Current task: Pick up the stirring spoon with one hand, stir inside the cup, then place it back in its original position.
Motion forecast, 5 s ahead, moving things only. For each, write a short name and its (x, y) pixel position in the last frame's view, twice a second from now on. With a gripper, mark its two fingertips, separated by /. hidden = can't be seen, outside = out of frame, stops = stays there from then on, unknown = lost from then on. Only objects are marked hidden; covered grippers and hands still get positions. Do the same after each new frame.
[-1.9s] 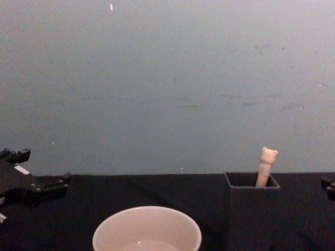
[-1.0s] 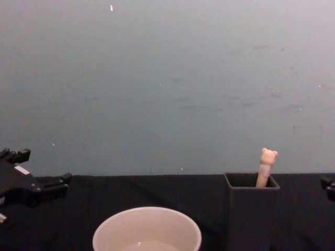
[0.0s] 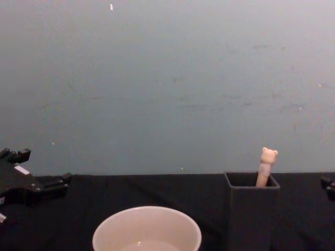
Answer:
spoon with bear-shaped handle: (255, 202) (255, 202) (255, 202) (255, 202) (255, 202) (255, 202) (255, 202) (255, 202) (254, 201) (253, 200) (255, 166)
robot's right gripper: (327, 182)/outside (327, 182)/outside (320, 176)/outside (298, 160)/(328, 154) (261, 166)/(287, 162) (242, 167)/(269, 158) (241, 168)/(268, 159) (242, 167)/(266, 160) (249, 165)/(260, 161) (253, 164)/(258, 163) (251, 130)/(257, 128)

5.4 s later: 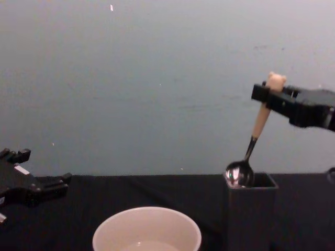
spoon with bear-shaped handle: (256, 132) (253, 103) (208, 129) (175, 165) (150, 198) (147, 208) (157, 210) (167, 212) (155, 216) (144, 214) (145, 208)
robot's right gripper: (258, 90)/(264, 88) (256, 60)/(262, 59) (206, 87)/(213, 85) (164, 122)/(171, 118) (139, 163)/(146, 157) (136, 172)/(142, 165) (143, 171)/(149, 165) (158, 175)/(164, 168) (148, 185)/(155, 177) (130, 178)/(137, 170) (137, 165)/(144, 159)

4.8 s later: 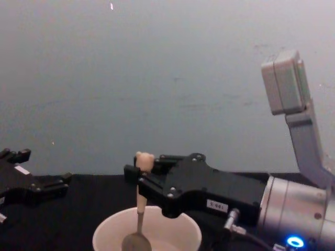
spoon with bear-shaped handle: (141, 207) (150, 210) (159, 214) (155, 212) (141, 207) (154, 201) (165, 208) (160, 213) (148, 207) (147, 200) (165, 201)
robot's right gripper: (130, 171)/(137, 164) (149, 164)/(155, 158) (158, 172)/(164, 165) (140, 180)/(147, 173) (131, 170)/(138, 163) (145, 164)/(151, 158) (158, 170)/(165, 163) (146, 182)/(152, 175) (129, 179)/(136, 172) (137, 163)/(144, 157) (159, 166)/(165, 159)

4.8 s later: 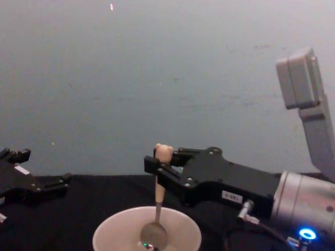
spoon with bear-shaped handle: (159, 198) (173, 205) (158, 210) (142, 214) (152, 201) (158, 195) (172, 169) (200, 130) (229, 118) (255, 125) (261, 146)
robot's right gripper: (149, 162)/(156, 156) (164, 169)/(171, 162) (151, 180)/(157, 173) (132, 178)/(139, 170) (141, 163)/(148, 157) (151, 162)/(158, 156) (161, 135)/(168, 130) (195, 84)/(202, 80) (247, 63)/(253, 59) (265, 75)/(271, 71) (257, 106)/(263, 102)

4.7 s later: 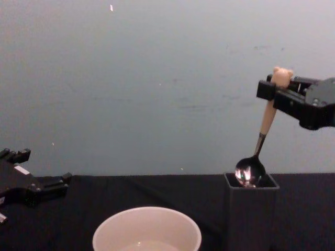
spoon with bear-shaped handle: (265, 128) (258, 157) (252, 184) (250, 192) (251, 197) (252, 200) (254, 200) stops
robot's right gripper: (263, 87)/(269, 83) (252, 121)/(257, 118) (245, 147)/(251, 144) (241, 159)/(247, 155) (238, 159)/(249, 152) (231, 163)/(255, 148) (234, 141)/(263, 126) (286, 112)/(324, 107) (286, 171)/(325, 163) (283, 177)/(322, 169) (284, 175)/(322, 168)

